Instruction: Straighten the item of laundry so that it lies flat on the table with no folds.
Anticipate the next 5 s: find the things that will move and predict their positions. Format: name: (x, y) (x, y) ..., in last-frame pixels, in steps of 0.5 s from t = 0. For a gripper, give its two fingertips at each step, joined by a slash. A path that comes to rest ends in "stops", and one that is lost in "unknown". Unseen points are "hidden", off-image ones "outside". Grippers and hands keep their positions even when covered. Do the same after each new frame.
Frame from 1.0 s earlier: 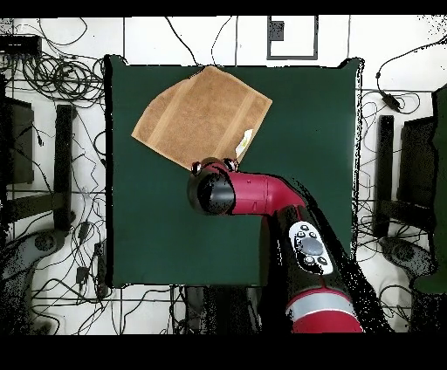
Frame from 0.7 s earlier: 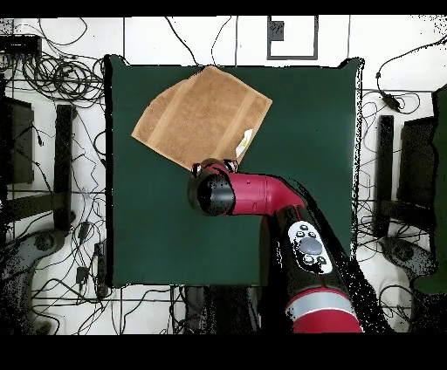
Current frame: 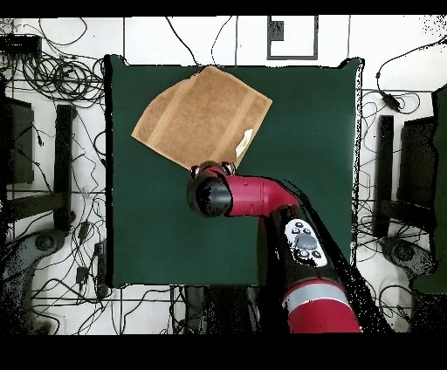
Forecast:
tan towel: (203, 124) (203, 124) (204, 124) (205, 124) (205, 124) (206, 125) (206, 125) (206, 125) (219, 141) (238, 165) (239, 167)
gripper: (204, 166)/(218, 165) (200, 172)/(213, 169) (202, 179)/(215, 176) (209, 180)/(221, 178) (209, 180)/(221, 178) (219, 177)/(219, 177) (219, 177)/(219, 177) (220, 177)/(220, 177) (242, 191)/(242, 191) (271, 213)/(271, 213) (271, 215)/(271, 215)

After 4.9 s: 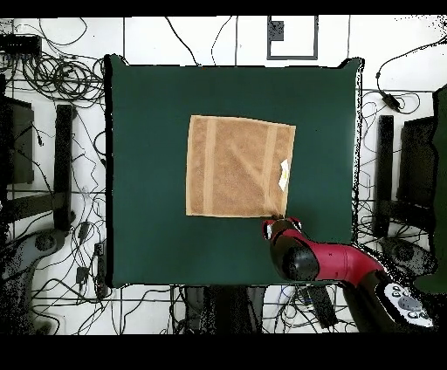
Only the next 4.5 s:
gripper: (272, 215)/(272, 215) (264, 214)/(267, 214) (257, 215)/(270, 212) (256, 214)/(268, 212) (258, 214)/(272, 211) (267, 213)/(281, 212) (255, 207)/(269, 205) (226, 198)/(241, 195) (196, 179)/(211, 175) (183, 159)/(199, 155)

